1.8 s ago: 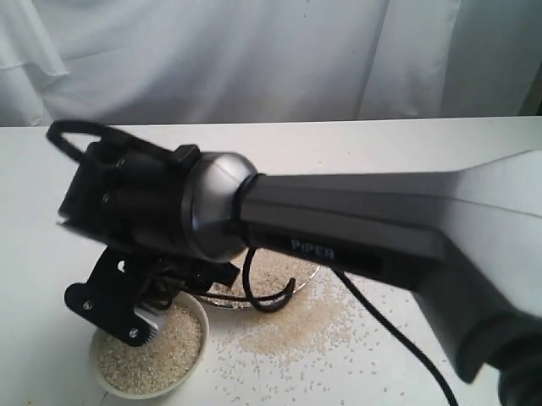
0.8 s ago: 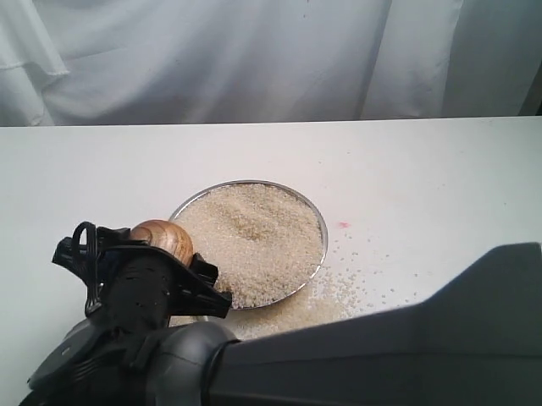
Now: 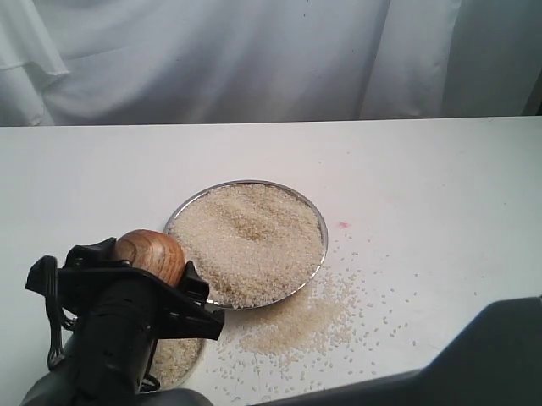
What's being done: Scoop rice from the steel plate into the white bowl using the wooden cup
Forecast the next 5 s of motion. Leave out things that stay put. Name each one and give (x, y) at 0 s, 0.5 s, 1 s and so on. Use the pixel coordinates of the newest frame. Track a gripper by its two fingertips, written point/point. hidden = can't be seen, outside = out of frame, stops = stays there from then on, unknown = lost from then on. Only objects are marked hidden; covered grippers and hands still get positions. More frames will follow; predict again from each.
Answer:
wooden cup: (148, 260) (127, 244) (148, 214) (170, 183) (191, 152) (298, 106) (353, 125) (369, 138) (364, 170) (356, 199) (346, 201)
robot's right gripper: (114, 277)/(30, 266) (92, 255)/outside (81, 239)/outside (153, 249)/(84, 211) (148, 190)/(149, 116) (219, 128)/(252, 83) (253, 145)/(285, 113) (272, 150)/(303, 125) (282, 198)/(308, 178) (269, 214)/(293, 186) (263, 218)/(287, 188)

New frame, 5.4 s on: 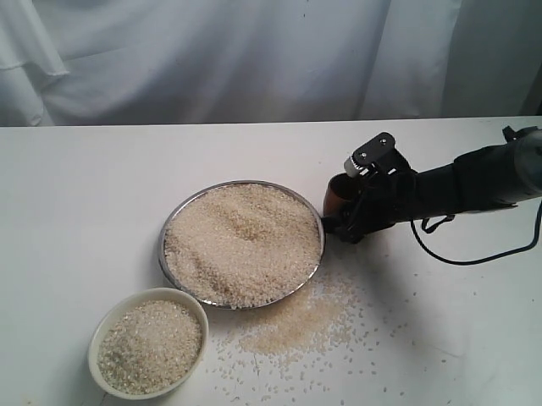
robot's right gripper: (261, 218)/(287, 190) (261, 223)/(286, 192) (258, 213)/(288, 175) (272, 158)/(298, 124) (302, 133)/(302, 133) (322, 72)/(322, 72) outside outside outside (538, 273)/(538, 273) (534, 279)/(534, 279)

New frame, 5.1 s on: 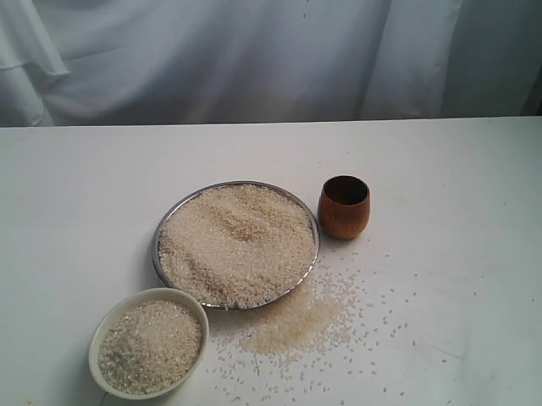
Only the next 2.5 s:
robot's right gripper: (535, 280)/(535, 280) outside stops

